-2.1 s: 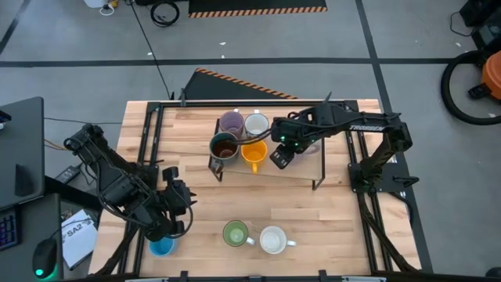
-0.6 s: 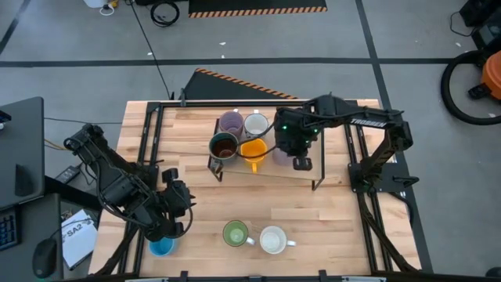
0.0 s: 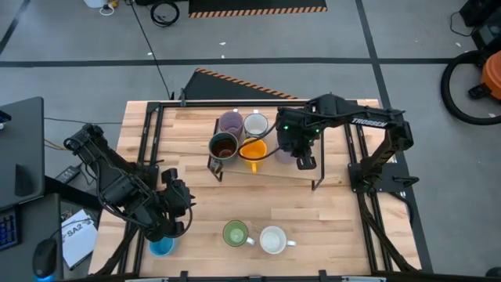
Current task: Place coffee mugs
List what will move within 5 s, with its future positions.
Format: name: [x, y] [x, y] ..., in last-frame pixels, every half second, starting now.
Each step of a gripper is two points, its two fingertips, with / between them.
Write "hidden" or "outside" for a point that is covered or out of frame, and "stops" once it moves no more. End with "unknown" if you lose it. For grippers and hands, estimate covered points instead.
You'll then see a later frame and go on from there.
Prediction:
ribbed purple mug: [287, 148] [288, 147] [288, 147] [285, 145] [281, 141] [278, 138] stops
robot's right gripper: [292, 157]/[291, 151] [304, 148]/[305, 136] [304, 157]/[307, 146] [295, 161]/[300, 150] [288, 150]/[293, 141] [286, 146]/[291, 137] [285, 146]/[290, 136] [282, 150]/[287, 141] [291, 167]/[293, 158] [279, 213]/[279, 201] [272, 240]/[272, 229]

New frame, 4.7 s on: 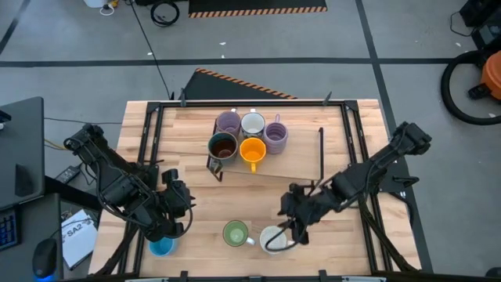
robot's right gripper: [278, 226]/[278, 216] [266, 242]/[269, 233] [263, 245]/[270, 239] [260, 248]/[266, 241] [261, 250]/[266, 243] [275, 248]/[277, 240] [287, 248]/[286, 247] [293, 241]/[291, 239] [298, 241]/[293, 233] [279, 246]/[282, 233] [270, 240]/[277, 229]

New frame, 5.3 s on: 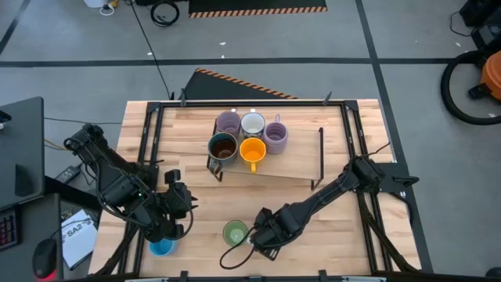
pale teal mug with white interior: hidden hidden [282, 219] [282, 201] [291, 172] [301, 149] [302, 140] [302, 138] [303, 136] stops
robot's right gripper: [273, 240]/[279, 230] [284, 243]/[285, 240] [293, 239]/[293, 237] [288, 217]/[287, 215] [301, 184]/[300, 182] [308, 159]/[307, 157] [307, 149]/[306, 147] [309, 147]/[308, 146] [311, 145]/[310, 144] [310, 144]/[309, 142] [310, 145]/[308, 140]

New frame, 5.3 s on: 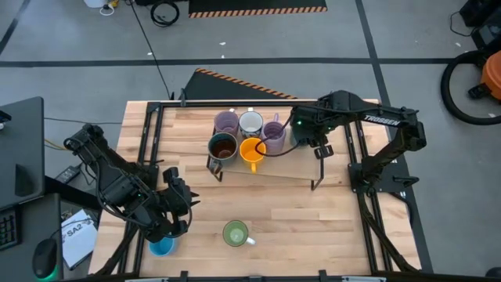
robot's left gripper: [199, 196]/[200, 201] [199, 196]/[200, 201] [199, 195]/[200, 201] [199, 195]/[200, 201] [199, 196]/[200, 201] [199, 196]/[200, 202] [195, 206]/[196, 211] [196, 205]/[197, 210] [202, 200]/[203, 205] [202, 183]/[203, 189] [205, 184]/[205, 191]
robot's right gripper: [309, 141]/[306, 133] [308, 129]/[306, 117] [312, 114]/[315, 106] [308, 109]/[310, 103] [305, 114]/[307, 108] [308, 115]/[309, 109] [304, 108]/[307, 101] [289, 159]/[288, 151] [273, 211]/[270, 203] [257, 233]/[250, 223] [252, 248]/[245, 240]

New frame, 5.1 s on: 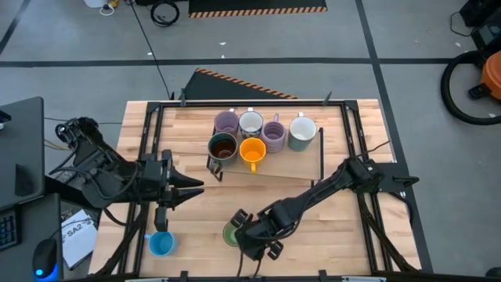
green mug with white handle: [236, 233] [238, 232] [242, 227] [248, 221] [267, 196] [277, 171] [278, 161] [278, 158] stops
robot's left gripper: [205, 184]/[205, 191] [205, 184]/[205, 191] [204, 185]/[205, 191] [205, 188]/[204, 194] [204, 188]/[204, 195] [204, 187]/[204, 194] [204, 187]/[204, 194] [204, 187]/[204, 194] [204, 187]/[204, 194] [203, 193]/[203, 200] [186, 246]/[186, 252]
robot's right gripper: [252, 246]/[244, 239] [252, 236]/[246, 232] [248, 238]/[246, 237] [252, 235]/[251, 234] [275, 215]/[275, 214] [280, 179]/[280, 178] [278, 173]/[278, 171] [279, 168]/[278, 165] [281, 168]/[280, 163] [287, 164]/[285, 156] [288, 158]/[287, 149]

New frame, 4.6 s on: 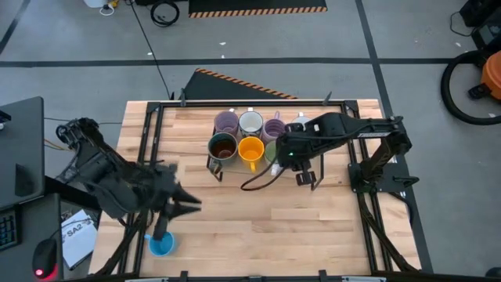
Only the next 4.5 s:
blue mug: [161, 244] hidden [161, 244] [161, 244] [162, 243] [171, 241] [198, 234] [223, 214] [220, 224] [218, 232]
robot's left gripper: [202, 204]/[202, 210] [181, 252]/[180, 258] [165, 238]/[164, 244] [161, 230]/[160, 234] [165, 225]/[164, 232] [166, 229]/[166, 231] [192, 224]/[193, 225] [219, 205]/[219, 206] [223, 205]/[225, 207] [211, 224]/[212, 225]
robot's right gripper: [289, 165]/[287, 156] [288, 154]/[287, 145] [282, 153]/[282, 144] [281, 161]/[281, 151] [279, 160]/[280, 150] [277, 160]/[278, 150] [277, 160]/[278, 150] [275, 176]/[274, 166] [276, 191]/[275, 182] [277, 194]/[277, 184]

